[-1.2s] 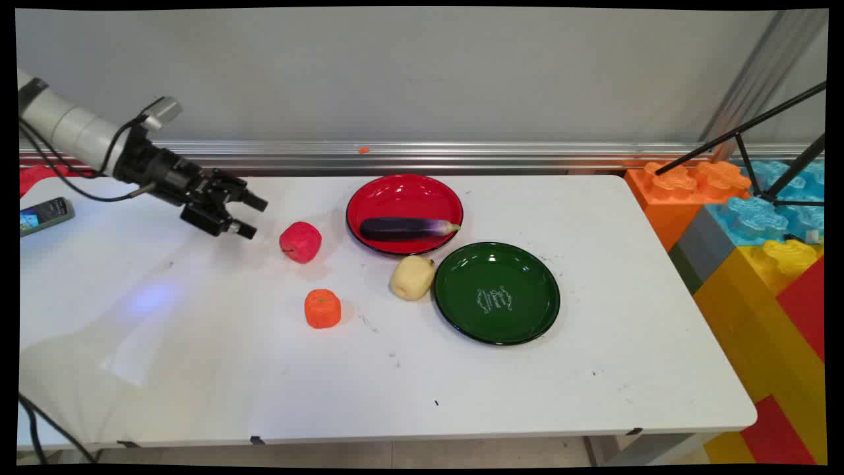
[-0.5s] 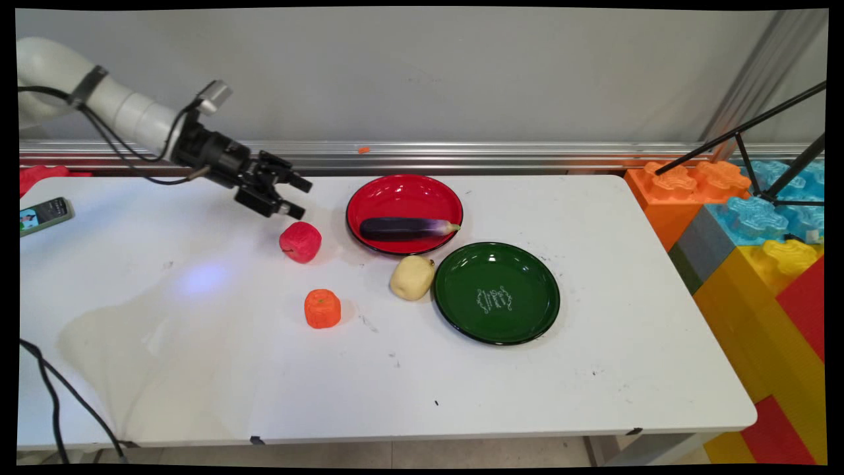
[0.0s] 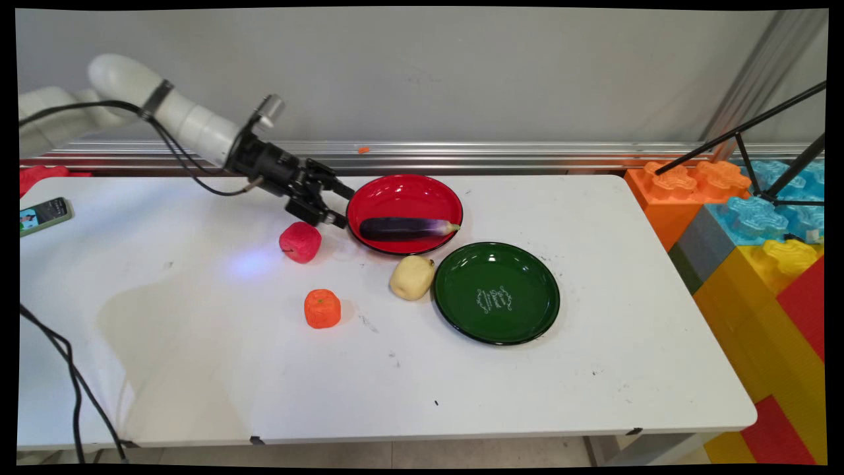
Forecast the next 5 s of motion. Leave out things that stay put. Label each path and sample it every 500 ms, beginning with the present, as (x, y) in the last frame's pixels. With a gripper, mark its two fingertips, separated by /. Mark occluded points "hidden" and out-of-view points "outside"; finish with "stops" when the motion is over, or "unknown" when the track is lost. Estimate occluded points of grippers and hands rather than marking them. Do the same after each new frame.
purple eggplant: (407, 228) (407, 228) (407, 228) (408, 227) (410, 224) (411, 221) (414, 211) (414, 201) (394, 210) (350, 249) (321, 286)
black robot gripper: (353, 195)/(344, 223) (374, 200)/(361, 227) (393, 204)/(377, 232) (400, 209)/(384, 236) (400, 210)/(388, 235) (400, 211)/(392, 234) (402, 203)/(396, 225) (399, 193)/(393, 216) (374, 201)/(366, 226) (329, 237)/(319, 264) (300, 272)/(288, 299)

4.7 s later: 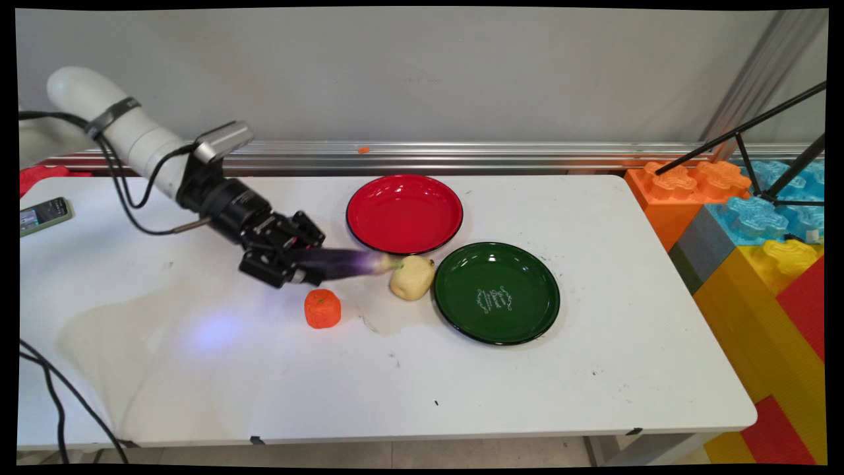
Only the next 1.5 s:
purple eggplant: (335, 264) (317, 295) (313, 316) (322, 331)
black robot gripper: (314, 251)/(303, 277) (296, 280)/(284, 308) (294, 301)/(282, 328) (306, 314)/(290, 342)

